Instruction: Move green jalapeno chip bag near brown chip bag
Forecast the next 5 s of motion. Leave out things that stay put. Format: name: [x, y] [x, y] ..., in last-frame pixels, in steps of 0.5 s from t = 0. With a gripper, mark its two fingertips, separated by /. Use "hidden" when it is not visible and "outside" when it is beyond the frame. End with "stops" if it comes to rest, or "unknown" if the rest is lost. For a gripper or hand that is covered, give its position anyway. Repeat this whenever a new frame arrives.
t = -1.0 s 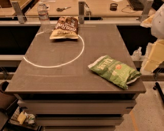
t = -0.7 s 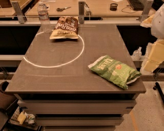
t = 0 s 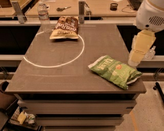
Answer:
green jalapeno chip bag: [115, 72] [115, 72] [115, 72] [114, 70] [113, 69] [112, 69] [112, 68] [112, 64] [113, 53] [112, 39] [111, 26]
robot gripper: [132, 64]/[131, 56] [121, 69]/[122, 59] [113, 77]/[117, 64] [105, 81]/[112, 66] [103, 78]/[109, 67] [103, 75]/[107, 69] [104, 73]/[106, 69] [104, 67]/[106, 64] [105, 54]/[106, 51] [104, 39]/[105, 36] [103, 26]/[104, 23]

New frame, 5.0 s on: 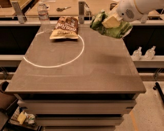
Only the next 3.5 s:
green jalapeno chip bag: [111, 26] [106, 18] [103, 19] [99, 21] [96, 20] [92, 20] [90, 21] [89, 22]
robot gripper: [103, 26]/[104, 23] [98, 18]/[100, 15] [95, 19]/[97, 16] [92, 21]/[93, 19] [89, 21]/[90, 18] [86, 21]/[88, 18] [84, 22]/[86, 20] [83, 23]/[85, 20]

